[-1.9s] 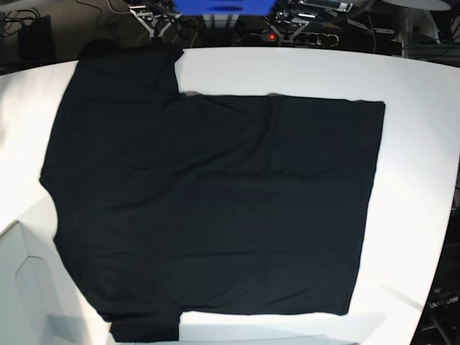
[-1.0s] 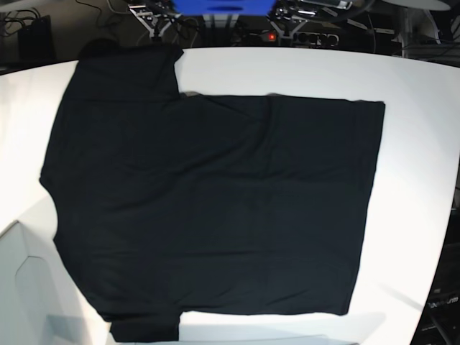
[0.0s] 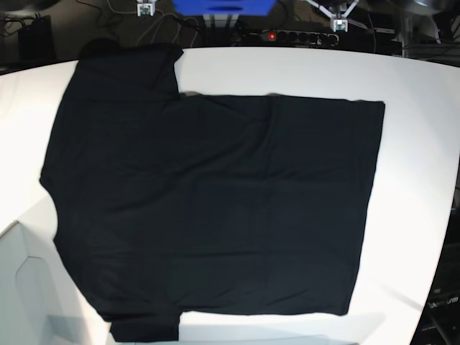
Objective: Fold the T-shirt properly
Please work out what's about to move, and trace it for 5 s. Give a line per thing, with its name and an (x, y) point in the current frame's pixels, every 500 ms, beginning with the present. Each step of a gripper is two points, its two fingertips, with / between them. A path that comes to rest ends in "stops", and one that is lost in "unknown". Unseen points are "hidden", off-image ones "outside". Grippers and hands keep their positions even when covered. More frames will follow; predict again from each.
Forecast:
robot's left gripper: (326, 12)/(326, 12) (357, 28)/(357, 28) (395, 84)/(371, 86) (402, 105)/(382, 112) (393, 107)/(373, 113) (388, 110)/(378, 113) (388, 110)/(378, 113) (401, 110)/(377, 119) (390, 109)/(377, 114) (381, 113)/(380, 113) (381, 112)/(380, 112)
robot's right gripper: (158, 0)/(157, 0) (120, 29)/(118, 30) (126, 73)/(106, 74) (127, 82)/(107, 83) (127, 82)/(108, 82) (127, 82)/(108, 82) (127, 82)/(108, 82) (127, 82)/(108, 82) (122, 82)/(102, 82) (115, 82)/(96, 83) (94, 93)/(67, 90)

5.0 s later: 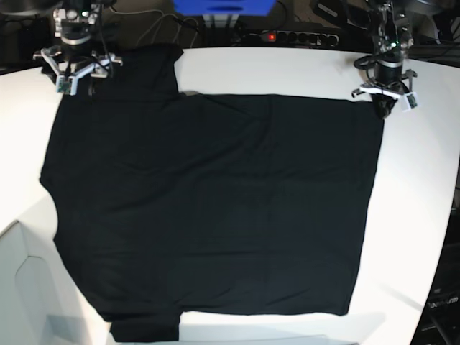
black T-shirt: (203, 194) (203, 194) (203, 194) (203, 193) (204, 189) (204, 201) (208, 216) (211, 230) (212, 237) stops
robot's left gripper: (381, 112)/(380, 112) (381, 112)/(380, 112) (380, 109)/(380, 109) (384, 107)/(383, 107) (386, 106)/(386, 106) (398, 126)/(398, 127) (402, 168)/(401, 169) (401, 190)/(400, 190) (396, 205)/(395, 205) (392, 211)/(381, 218) (394, 182)/(371, 195)
robot's right gripper: (94, 93)/(67, 90) (94, 90)/(69, 88) (93, 94)/(68, 93) (88, 93)/(86, 93) (78, 96)/(76, 97) (70, 134)/(68, 134) (71, 180)/(69, 180) (86, 226)/(84, 226) (88, 229)/(87, 229) (90, 229)/(84, 229) (90, 227)/(71, 228)

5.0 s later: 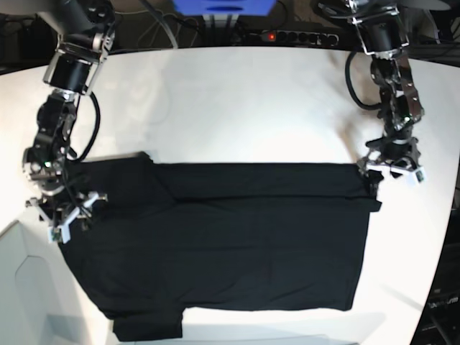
black T-shirt: (211, 238) (210, 237) (209, 237) (208, 233) (208, 240) (211, 255) (214, 260) (216, 261) (218, 262) (218, 249) (216, 238)
robot's left gripper: (394, 182)/(371, 195) (378, 178)/(359, 189) (366, 182)/(365, 182) (368, 177)/(367, 177) (381, 186)/(380, 187) (392, 240)/(391, 241) (386, 221)/(385, 222) (386, 205)/(385, 206) (389, 205)/(388, 205) (390, 200)/(389, 200) (398, 197)/(397, 197)
robot's right gripper: (90, 227)/(71, 228) (70, 199)/(50, 199) (57, 179)/(39, 176) (52, 172)/(49, 172) (41, 178)/(38, 178) (54, 261)/(50, 261) (51, 246)/(48, 246) (44, 248)/(41, 248) (48, 245)/(45, 246) (51, 223)/(48, 225) (48, 212)/(45, 213)

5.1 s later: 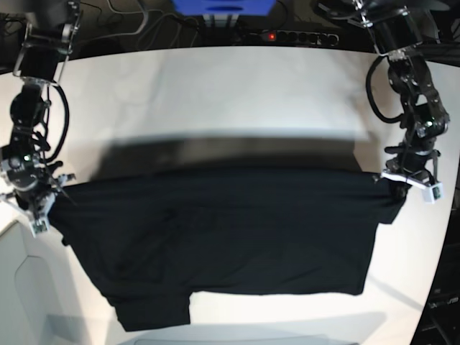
black T-shirt: (215, 236) (205, 196) (204, 176) (203, 157) (203, 156) (203, 156) (203, 156) (203, 156) (203, 156) (203, 155) (202, 152)
robot's left gripper: (400, 196)/(398, 196) (391, 145)/(390, 145) (383, 103)/(382, 103) (382, 96)/(381, 97) (409, 94)/(395, 101) (419, 160)/(405, 168) (386, 221)/(367, 232) (366, 230)/(346, 237) (362, 232)/(344, 238) (352, 232)/(351, 232) (365, 227)/(364, 228)
robot's right gripper: (45, 209)/(42, 210) (30, 143)/(27, 144) (38, 100)/(35, 101) (39, 91)/(36, 91) (41, 104)/(22, 108) (61, 192)/(39, 196) (76, 231)/(56, 229) (86, 229)/(67, 227) (92, 227)/(73, 225) (86, 226)/(84, 225) (84, 224)/(82, 225)

